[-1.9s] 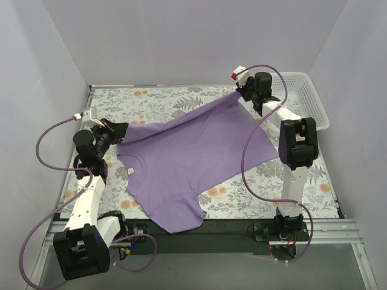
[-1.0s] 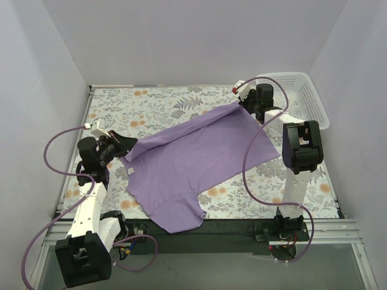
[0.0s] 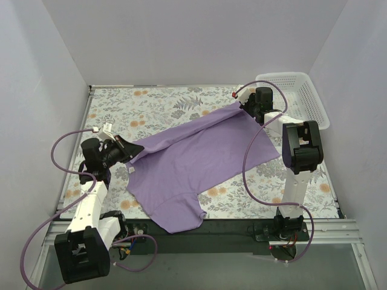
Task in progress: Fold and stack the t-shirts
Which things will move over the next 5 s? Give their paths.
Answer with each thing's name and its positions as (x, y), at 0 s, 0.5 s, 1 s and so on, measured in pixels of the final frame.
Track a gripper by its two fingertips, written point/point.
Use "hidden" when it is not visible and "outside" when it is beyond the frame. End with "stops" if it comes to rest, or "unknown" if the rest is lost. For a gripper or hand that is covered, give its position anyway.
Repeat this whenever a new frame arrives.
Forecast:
robot's left gripper: (143, 147)/(144, 147) (145, 148)/(146, 148) (151, 154)/(152, 154) (154, 162)/(159, 158) (137, 150)/(145, 142) (156, 142)/(163, 137) (158, 145)/(166, 142) (164, 146)/(166, 146) (175, 154)/(176, 154) (162, 139)/(171, 137) (160, 153)/(167, 149)
robot's right gripper: (250, 106)/(250, 106) (247, 114)/(255, 103) (237, 119)/(246, 106) (234, 139)/(242, 126) (239, 143)/(247, 131) (242, 143)/(250, 131) (242, 143)/(251, 131) (245, 142)/(254, 131) stops

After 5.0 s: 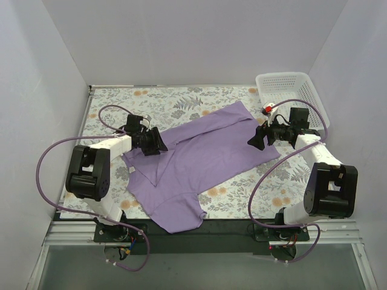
purple t-shirt: (193, 159) (193, 159) (193, 159) (193, 159) (193, 159) (193, 159) (193, 159) (193, 159) (186, 158) (172, 156) (172, 156)
robot's left gripper: (160, 153)/(167, 149) (162, 152)/(167, 150) (161, 152)/(167, 149) (160, 152)/(167, 150) (165, 152)/(166, 151) (176, 155)/(177, 154) (156, 144)/(167, 141) (121, 155)/(127, 145) (119, 147)/(120, 146) (105, 141)/(108, 136) (108, 135)/(115, 126)
robot's right gripper: (248, 142)/(257, 131) (248, 142)/(257, 131) (249, 141)/(258, 131) (249, 141)/(258, 131) (249, 141)/(259, 131) (250, 141)/(260, 131) (251, 141)/(261, 131) (256, 141)/(267, 133) (257, 142)/(268, 134) (251, 146)/(261, 138) (232, 97)/(240, 94)

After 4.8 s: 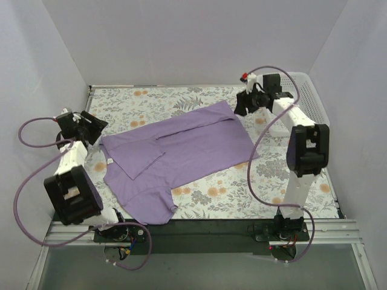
purple t-shirt: (172, 156) (172, 156) (172, 156) (172, 156) (179, 152) (179, 152) (179, 152) (179, 152) (181, 148) (182, 144) (182, 143)
robot's left gripper: (101, 133)/(107, 123) (120, 146)/(126, 138) (120, 145)/(126, 138) (120, 145)/(127, 138) (132, 146)/(139, 139) (123, 132)/(137, 127) (124, 141)/(137, 133) (124, 143)/(137, 135) (135, 148)/(144, 142) (162, 158)/(170, 157) (176, 164)/(183, 173)
robot's right gripper: (235, 113)/(244, 107) (228, 107)/(235, 106) (227, 108)/(231, 108) (230, 107)/(230, 107) (234, 102)/(239, 100) (205, 141)/(202, 122) (189, 215)/(175, 203) (175, 210)/(168, 202) (172, 200)/(172, 200) (173, 169)/(173, 169) (176, 160)/(176, 160)

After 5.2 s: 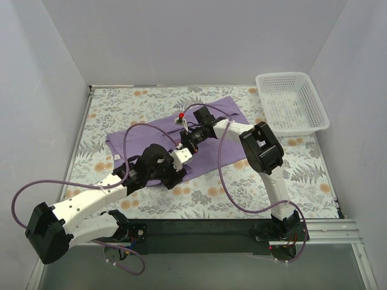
robot's left gripper: (176, 169)/(183, 180) (173, 167)/(179, 175) (173, 164)/(174, 165) (168, 156)/(175, 161) (157, 150)/(167, 155) (160, 155)/(170, 161) (160, 157)/(170, 163) (161, 158)/(170, 164) (167, 162)/(175, 169) (173, 172)/(178, 181) (175, 164)/(179, 173)
robot's right gripper: (176, 160)/(176, 160) (175, 159)/(175, 159) (176, 162)/(176, 162) (179, 159)/(180, 156) (185, 163)/(183, 155) (188, 177)/(187, 172) (189, 175)/(189, 169) (182, 171)/(182, 166) (179, 170)/(179, 170) (180, 161)/(180, 161) (178, 163)/(178, 163)

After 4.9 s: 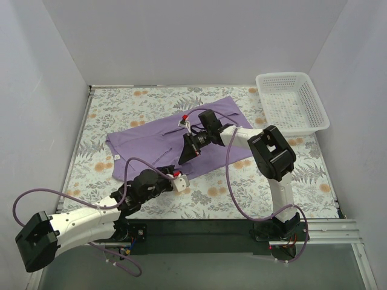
robot's left gripper: (175, 166)/(179, 175) (177, 161)/(181, 170) (175, 158)/(178, 165) (175, 162)/(176, 164) (178, 171)/(179, 172) (181, 180)/(181, 181) (179, 183)/(179, 185) (176, 183)/(176, 185) (170, 184)/(170, 186) (161, 192)/(162, 194) (159, 201)/(159, 203)
robot's right gripper: (178, 163)/(178, 163) (177, 163)/(177, 163) (177, 162)/(177, 162) (177, 162)/(178, 162) (194, 149)/(194, 148) (231, 162)/(230, 146) (256, 159)/(252, 149) (258, 155)/(256, 149) (256, 153)/(256, 153) stops

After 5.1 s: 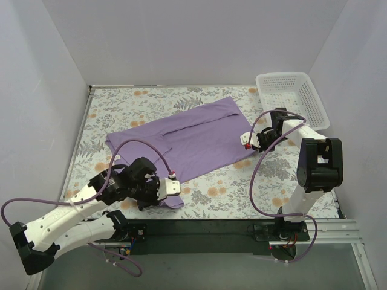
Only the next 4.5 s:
purple t-shirt: (181, 147) (180, 147) (179, 147) (179, 145) (179, 142) (180, 141) (180, 140) (181, 139) stops
robot's left gripper: (159, 203)/(159, 205) (162, 208)/(162, 209) (159, 197)/(160, 199) (161, 187)/(161, 189) (157, 178)/(158, 179) (152, 165)/(153, 166) (151, 161)/(153, 162) (142, 149)/(144, 150) (139, 140)/(140, 140) (134, 133)/(136, 133)
robot's right gripper: (257, 150)/(257, 150) (254, 149)/(254, 149) (253, 138)/(253, 138) (251, 132)/(251, 132) (248, 133)/(248, 133) (247, 132)/(247, 132) (245, 130)/(245, 130) (244, 127)/(244, 127) stops

